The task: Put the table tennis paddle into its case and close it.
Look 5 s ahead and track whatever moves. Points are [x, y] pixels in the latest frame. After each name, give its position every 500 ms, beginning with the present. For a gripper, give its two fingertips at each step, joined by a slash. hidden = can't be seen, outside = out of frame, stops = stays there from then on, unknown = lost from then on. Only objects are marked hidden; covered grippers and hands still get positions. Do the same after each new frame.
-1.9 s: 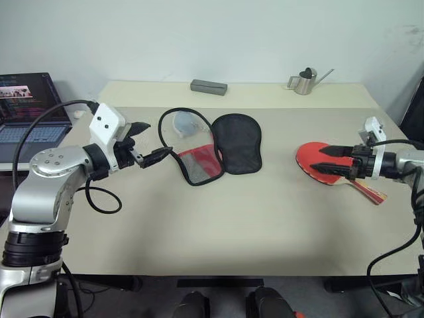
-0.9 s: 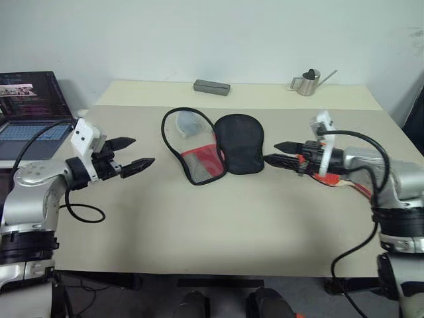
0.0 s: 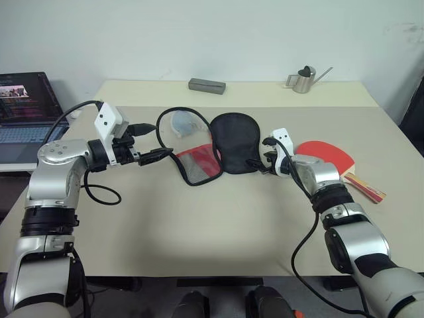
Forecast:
red and black paddle case: [209, 145] [207, 146] [207, 146] [209, 148] [212, 149] [213, 150] stops
left gripper: [157, 127]/[174, 149] [158, 128]/[174, 150] [160, 136]/[175, 158] [164, 139]/[178, 161] [168, 140]/[180, 163] [177, 141]/[188, 165] [195, 142]/[203, 168] [214, 142]/[219, 171] [220, 142]/[224, 171] [220, 142]/[224, 171] [211, 144]/[217, 173]
right gripper: [263, 154]/[246, 161] [258, 156]/[252, 158] [258, 157]/[255, 160] [259, 153]/[254, 163] [260, 147]/[252, 166] [277, 148]/[268, 168] [315, 156]/[301, 172] [353, 165]/[333, 175] [363, 175]/[343, 185] [361, 179]/[343, 190] [357, 182]/[345, 188]

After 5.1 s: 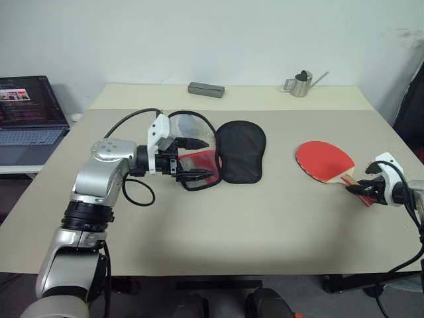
red table tennis paddle: [331, 168] [317, 155] [270, 144] [243, 139] [237, 135] [234, 138] [234, 142] [237, 143] stops
left gripper: [209, 145]/[215, 173] [187, 140]/[195, 168] [180, 140]/[189, 168] [163, 146]/[174, 171] [160, 142]/[172, 167] [160, 140]/[172, 166] [160, 138]/[173, 164] [158, 134]/[172, 158] [141, 139]/[157, 159] [131, 147]/[150, 165] [146, 143]/[163, 162]
right gripper: [356, 182]/[345, 187] [339, 171]/[328, 175] [284, 161]/[276, 164] [256, 154]/[250, 157] [248, 152]/[242, 155] [244, 156]/[238, 158] [244, 159]/[236, 162] [251, 129]/[227, 134] [268, 144]/[250, 159] [267, 147]/[249, 164] [256, 142]/[237, 157]

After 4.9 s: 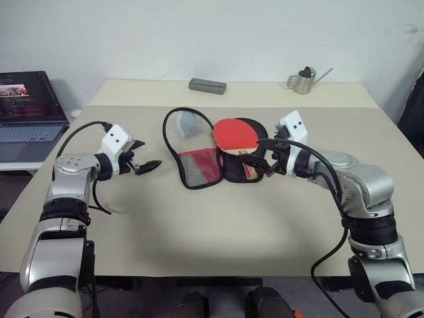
red and black paddle case: [216, 148] [218, 148] [224, 143] [234, 142] [242, 142] [242, 145] [242, 144] [241, 144] [240, 144] stops
left gripper: [145, 143]/[162, 162] [150, 144]/[167, 162] [179, 132]/[195, 147] [195, 124]/[211, 136] [224, 134]/[238, 148] [237, 144]/[250, 160] [239, 145]/[256, 162] [239, 148]/[255, 164] [229, 137]/[244, 152] [200, 131]/[214, 144] [186, 127]/[201, 139]
right gripper: [256, 142]/[237, 157] [256, 142]/[237, 157] [270, 146]/[250, 160] [286, 150]/[264, 162] [293, 156]/[270, 166] [296, 150]/[271, 159] [290, 142]/[267, 151] [283, 137]/[259, 146] [271, 128]/[249, 137] [268, 136]/[248, 141] [267, 146]/[249, 149]

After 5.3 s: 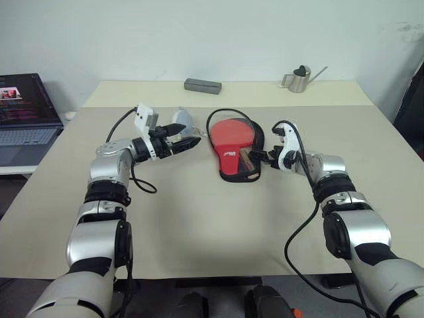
red table tennis paddle: [235, 143] [235, 143] [235, 144] [239, 153] [245, 169] [249, 180] [248, 189] [243, 201] [241, 211] stops
red and black paddle case: [237, 145] [236, 145] [236, 146] [240, 154] [246, 172] [249, 185] [248, 194] [243, 206] [242, 218] stops
light blue plush keychain: [183, 123] [183, 123] [183, 123] [189, 126] [200, 134] [205, 142] [207, 148] [205, 154] [205, 160] [207, 160] [208, 160]
left gripper: [186, 126]/[201, 138] [185, 127]/[200, 139] [181, 131]/[197, 143] [182, 144]/[196, 159] [193, 168]/[201, 188] [202, 187]/[204, 213] [198, 200]/[196, 228] [193, 202]/[190, 230] [193, 208]/[189, 237] [199, 205]/[196, 233] [187, 172]/[193, 195]
right gripper: [266, 152]/[248, 153] [249, 151]/[243, 153] [250, 152]/[245, 155] [254, 162]/[250, 165] [260, 181]/[257, 184] [264, 193]/[260, 197] [263, 203]/[260, 207] [258, 216]/[255, 220] [257, 226]/[254, 231] [266, 206]/[259, 211] [266, 173]/[253, 191]

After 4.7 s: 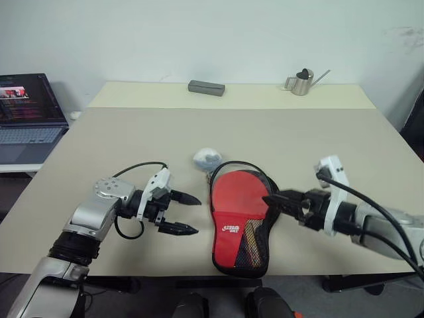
left gripper: [202, 203]/[199, 232] [177, 151]/[189, 170] [175, 150]/[188, 169] [179, 148]/[192, 166] [181, 149]/[193, 167] [181, 150]/[193, 168] [178, 148]/[191, 166] [183, 144]/[194, 163] [194, 144]/[202, 166] [204, 148]/[210, 170] [210, 158]/[212, 167]
right gripper: [272, 193]/[262, 198] [262, 160]/[248, 186] [235, 168]/[226, 197] [253, 185]/[244, 212] [277, 196]/[264, 223] [257, 168]/[245, 194] [232, 186]/[223, 210] [232, 185]/[224, 209] [232, 184]/[223, 208] [236, 185]/[226, 208] [241, 185]/[228, 208]

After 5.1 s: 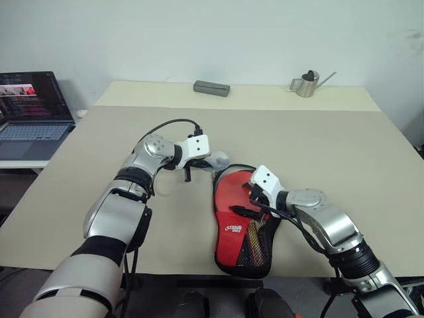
light blue plush keychain: [216, 161] [225, 161] [233, 157] [239, 155] [242, 149] [250, 143] [270, 145] [284, 153] [293, 169] [292, 179] [287, 168]
left gripper: [211, 160]/[213, 166] [220, 158]/[220, 164] [230, 156]/[230, 162] [236, 154]/[236, 160] [241, 148]/[241, 154] [249, 142]/[249, 148] [269, 144]/[269, 151] [283, 152]/[282, 159] [291, 166]/[290, 173] [291, 174]/[290, 184] [303, 150]/[303, 175]
right gripper: [242, 185]/[229, 207] [246, 186]/[231, 207] [248, 186]/[232, 207] [247, 187]/[231, 207] [248, 189]/[233, 209] [250, 191]/[234, 212] [249, 194]/[233, 215] [249, 195]/[233, 216] [248, 195]/[232, 217] [247, 195]/[232, 217] [239, 195]/[225, 217]

